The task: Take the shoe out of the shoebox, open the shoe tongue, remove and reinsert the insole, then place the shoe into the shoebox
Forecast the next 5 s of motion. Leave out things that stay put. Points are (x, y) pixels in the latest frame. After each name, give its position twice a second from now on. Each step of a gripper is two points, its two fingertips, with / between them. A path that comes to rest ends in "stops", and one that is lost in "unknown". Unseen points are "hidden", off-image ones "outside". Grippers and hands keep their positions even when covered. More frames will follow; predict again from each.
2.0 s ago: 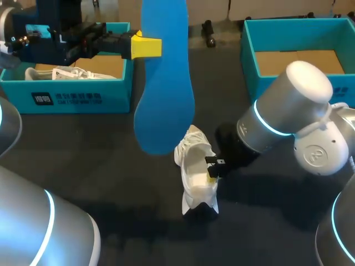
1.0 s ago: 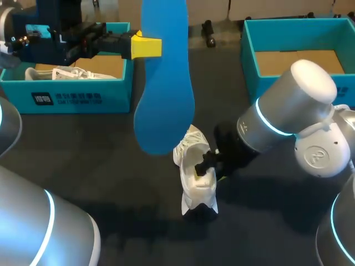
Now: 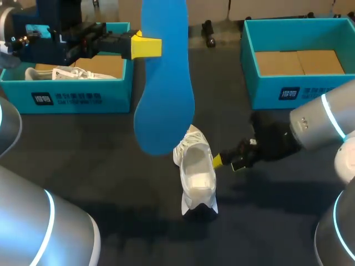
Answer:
black and blue insole: (165, 72) (165, 72) (165, 72) (165, 72) (169, 66) (172, 56) (169, 56) (170, 64) (169, 73) (170, 80) (174, 93)
robot's left gripper: (161, 47)/(160, 48) (161, 47)/(160, 48) (161, 47)/(160, 48) (161, 47)/(160, 48) (159, 40)/(158, 41) (166, 43)/(165, 45) (154, 48)/(153, 50) (154, 61)/(154, 63) (156, 82)/(157, 84) (158, 85)/(158, 86) (169, 105)/(169, 105)
robot's right gripper: (214, 165)/(232, 167) (228, 142)/(242, 149) (236, 131)/(248, 140) (243, 124)/(250, 138) (245, 123)/(249, 138) (244, 123)/(249, 138) (245, 123)/(249, 138) (245, 120)/(249, 137) (247, 113)/(248, 131) stops

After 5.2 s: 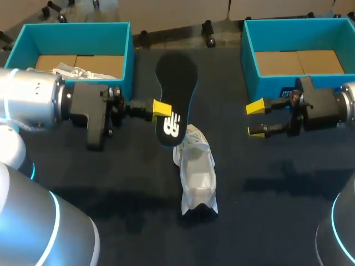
black and blue insole: (175, 98) (176, 107) (182, 114) (188, 120) (189, 121) (189, 121) (191, 122) stops
robot's left gripper: (170, 113)/(170, 114) (173, 120)/(172, 121) (181, 134)/(181, 134) (186, 135)/(186, 135) (187, 136)/(187, 136) (187, 135)/(187, 136) (192, 138)/(191, 139) stops
robot's right gripper: (246, 112)/(248, 131) (246, 112)/(248, 131) (246, 112)/(248, 131) (246, 111)/(247, 130) (235, 103)/(237, 124) (219, 97)/(224, 121) (210, 103)/(215, 125) (204, 107)/(209, 123) (200, 112)/(204, 120) (200, 115)/(202, 119) (200, 115)/(200, 118)

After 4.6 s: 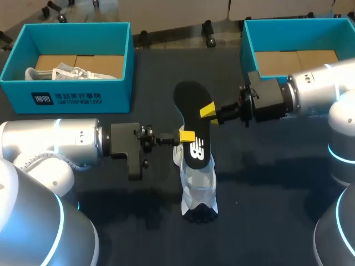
black and blue insole: (194, 123) (194, 121) (194, 120) (194, 121) (200, 126) (202, 128) stops
robot's left gripper: (194, 138)/(194, 138) (194, 138)/(194, 138) (194, 138)/(194, 138) (191, 135)/(189, 138) (170, 119)/(159, 128) (158, 103)/(141, 109) (166, 98)/(144, 103) (181, 81)/(153, 83) (201, 72)/(166, 77) (210, 73)/(173, 78) (218, 80)/(180, 82)
robot's right gripper: (200, 115)/(201, 118) (199, 116)/(200, 117) (198, 114)/(198, 115) (197, 116)/(197, 117) (204, 122)/(204, 123) (207, 125)/(207, 126) stops

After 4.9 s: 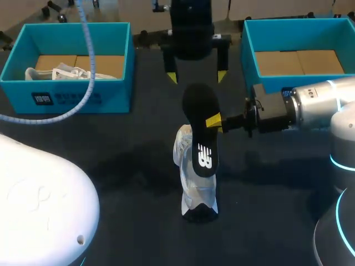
robot's left gripper: (216, 80)/(178, 81) (202, 76)/(164, 83) (182, 79)/(148, 93) (170, 78)/(145, 99) (153, 79)/(137, 106) (158, 86)/(151, 113) (158, 99)/(155, 125) (173, 108)/(174, 135) (186, 113)/(187, 131) (194, 113)/(195, 125) (198, 112)/(198, 119)

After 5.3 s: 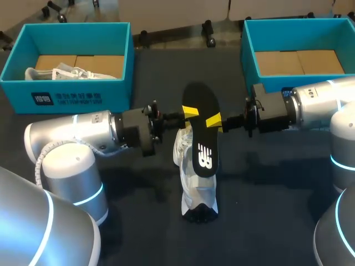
black and blue insole: (202, 129) (202, 129) (202, 129) (199, 129) (187, 134) (169, 142) (157, 153) (149, 166) (151, 173) (150, 175) (151, 185)
robot's left gripper: (198, 113)/(198, 117) (198, 113)/(199, 117) (200, 115)/(200, 117) (201, 114)/(201, 115) (184, 119)/(184, 120) (165, 127)/(165, 129) (159, 138)/(159, 140) (150, 151)/(149, 153) (155, 162)/(154, 165) (153, 169)/(153, 171) (158, 179)/(157, 181)
robot's right gripper: (207, 125)/(207, 126) (207, 125)/(207, 126) (207, 125)/(207, 126) (207, 124)/(209, 129) (219, 131)/(230, 143) (232, 134)/(247, 141) (228, 154)/(244, 150) (231, 171)/(240, 155) (230, 188)/(237, 163) (225, 195)/(233, 169) (229, 199)/(233, 170)

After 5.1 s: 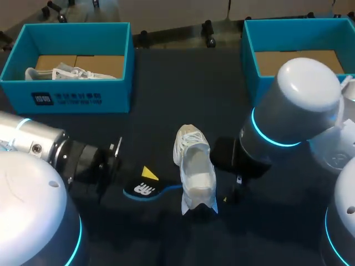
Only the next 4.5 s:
black and blue insole: (151, 188) (157, 193) (163, 198) (173, 201) (181, 198) (186, 192) (187, 191) (187, 193) (192, 195) (199, 198)
robot's left gripper: (157, 181)/(156, 184) (159, 190)/(159, 192) (169, 191)/(169, 193) (176, 195)/(176, 198) (182, 190)/(181, 193) (184, 186)/(184, 188) (186, 182)/(186, 184) (187, 186)/(186, 188) (192, 190)/(192, 192) (197, 189)/(197, 191)

